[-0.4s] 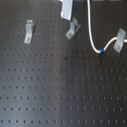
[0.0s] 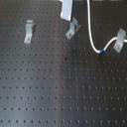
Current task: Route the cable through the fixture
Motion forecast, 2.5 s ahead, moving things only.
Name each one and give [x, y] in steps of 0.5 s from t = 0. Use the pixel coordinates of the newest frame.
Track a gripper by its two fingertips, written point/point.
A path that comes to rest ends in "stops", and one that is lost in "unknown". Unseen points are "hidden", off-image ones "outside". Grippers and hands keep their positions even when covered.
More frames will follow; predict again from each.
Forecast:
white cable with blue tape: [94, 47] [89, 43] [85, 38] [85, 40] [84, 42] [84, 43]
robot gripper: outside [77, 4]/[78, 2] [72, 7]/[74, 5] [71, 10]/[73, 8] [69, 14]/[71, 12] [68, 16]/[70, 14]

